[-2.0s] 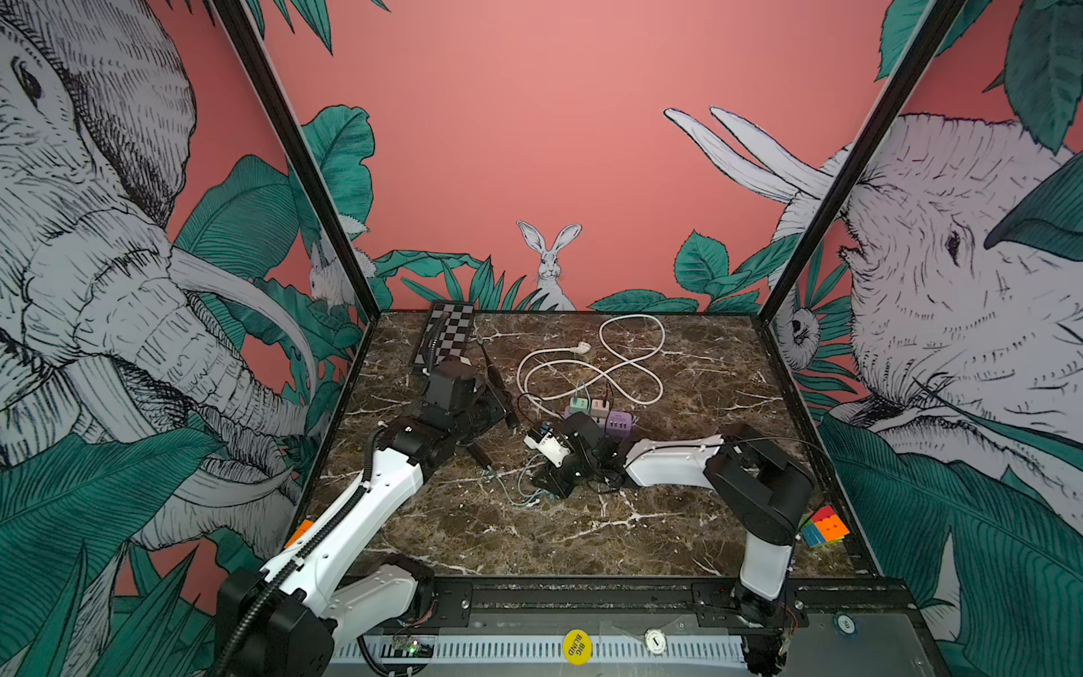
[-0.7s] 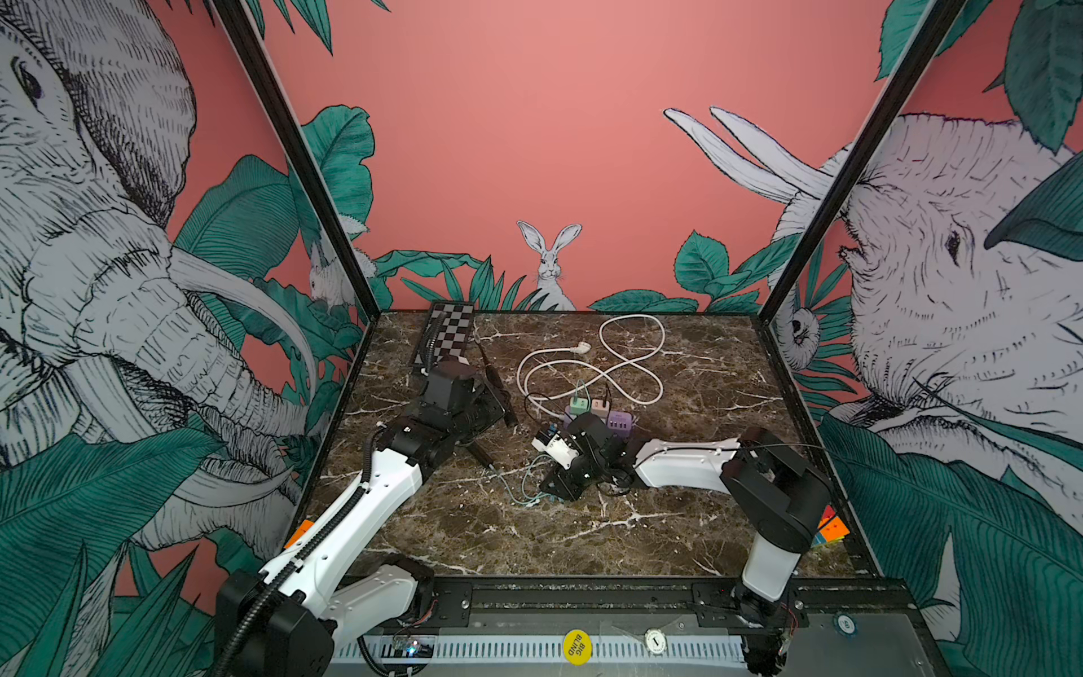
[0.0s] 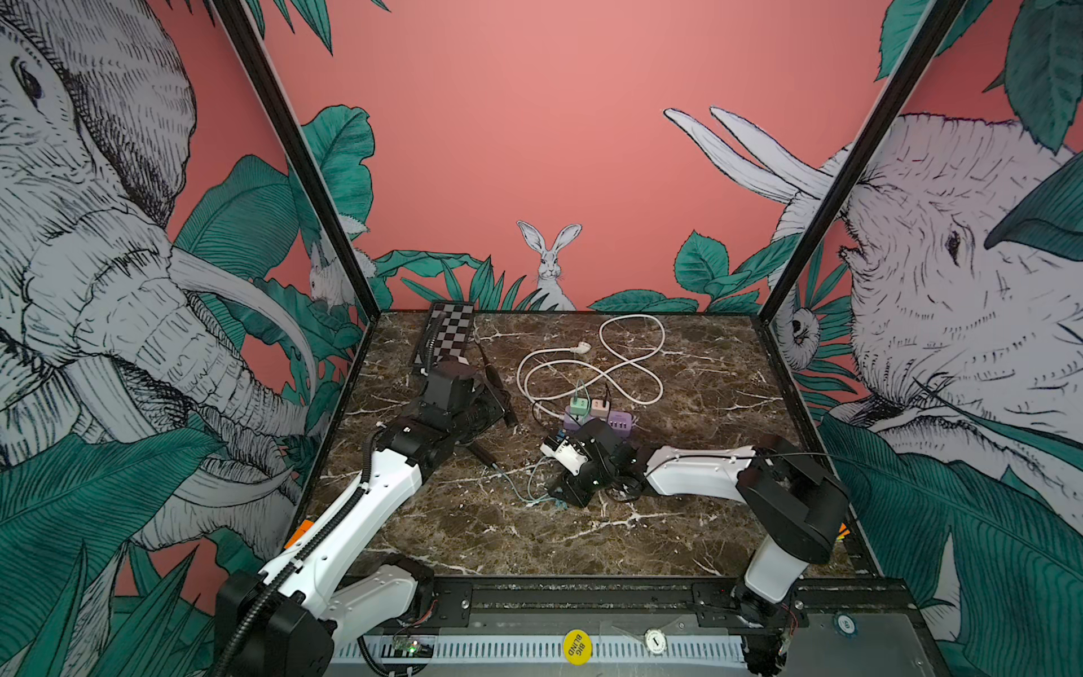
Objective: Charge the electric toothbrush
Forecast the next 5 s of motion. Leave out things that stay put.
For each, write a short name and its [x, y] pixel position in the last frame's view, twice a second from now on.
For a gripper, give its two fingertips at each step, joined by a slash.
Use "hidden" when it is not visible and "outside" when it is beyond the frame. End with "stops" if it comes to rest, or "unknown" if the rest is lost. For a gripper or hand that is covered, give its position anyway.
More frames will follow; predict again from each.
robot's left gripper: [501, 400]/[507, 395] [499, 400]/[506, 394] [499, 401]/[505, 396] [499, 402]/[505, 397] [499, 402]/[505, 397] [498, 402]/[505, 396] [499, 402]/[505, 396] [512, 409]/[518, 402] [522, 414]/[527, 408] stops
robot's right gripper: [549, 493]/[556, 485] [554, 495]/[559, 489] [551, 497]/[556, 490] [548, 498]/[552, 492] [550, 496]/[553, 492] [549, 495]/[552, 491] [552, 489]/[552, 489] [542, 462]/[542, 462] [543, 447]/[543, 447] stops

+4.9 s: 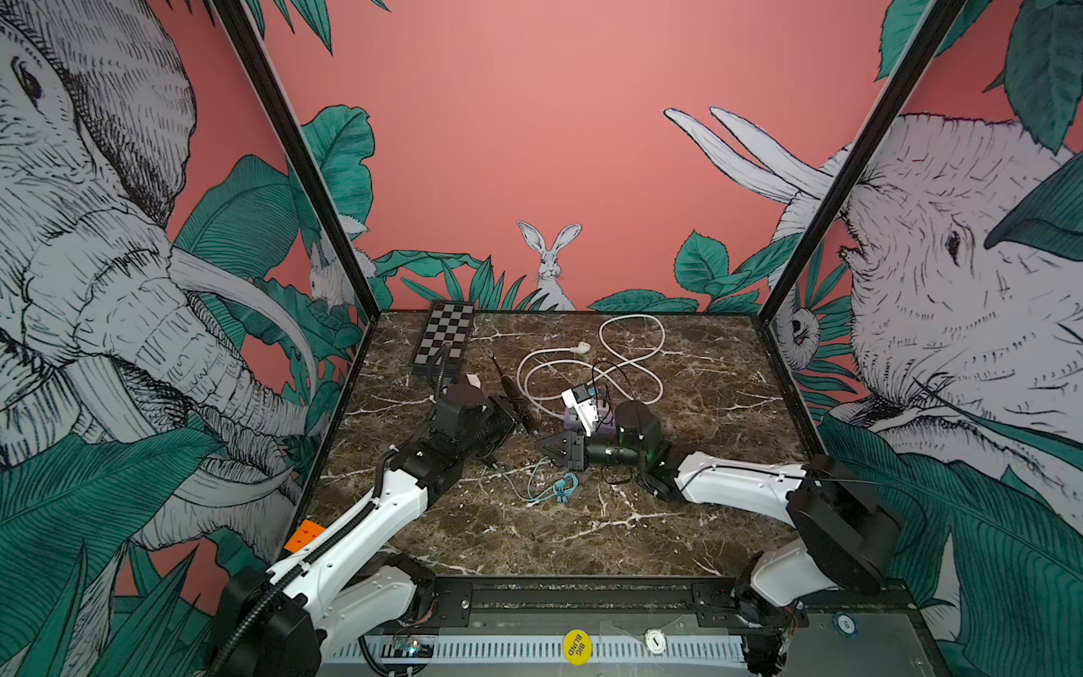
black electric toothbrush: [513, 396] [513, 395] [513, 393] [516, 391] [519, 388] [522, 385] [532, 394] [565, 411] [557, 422] [534, 431] [512, 432]
robot's left gripper: [521, 409]/[526, 402] [522, 407]/[526, 401] [522, 405]/[527, 399] [524, 405]/[529, 399] [529, 403]/[534, 398] [531, 398]/[537, 393] [537, 401]/[542, 396] [565, 425]/[572, 421] [581, 426]/[589, 424] [532, 438]/[538, 433] [513, 433]/[518, 427]
robot's right gripper: [537, 447]/[537, 447] [536, 443]/[536, 443] [536, 440]/[536, 440] [537, 439]/[537, 439] [541, 436]/[541, 436] [543, 431]/[543, 431] [546, 427]/[551, 427] [591, 414]/[615, 402] [609, 428]/[639, 416] [589, 445]/[612, 430] [583, 446]/[603, 432]

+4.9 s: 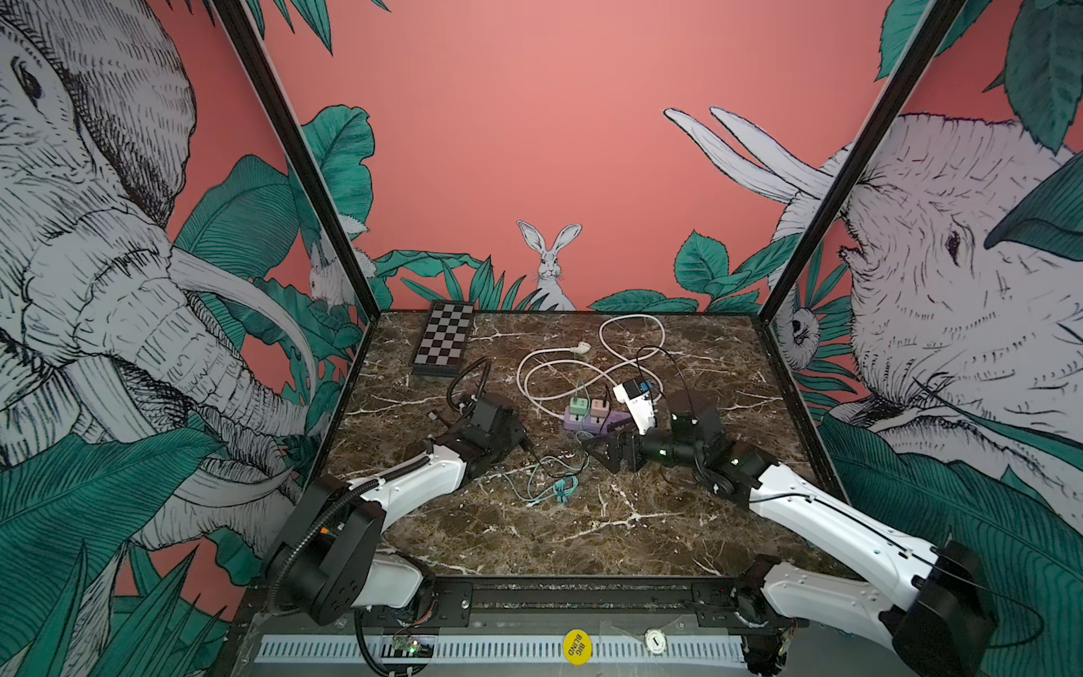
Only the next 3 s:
robot's left gripper: [514, 431]/[519, 425] [515, 446]/[520, 440] [513, 452]/[520, 445] [500, 441]/[531, 417] [416, 400]/[460, 388] [379, 433]/[422, 420] [408, 410]/[448, 408]
robot's right gripper: [583, 445]/[604, 431] [579, 446]/[599, 432] [578, 447]/[599, 432] [593, 434]/[622, 420] [719, 397]/[765, 409] [718, 407]/[761, 414] [711, 404]/[752, 411]

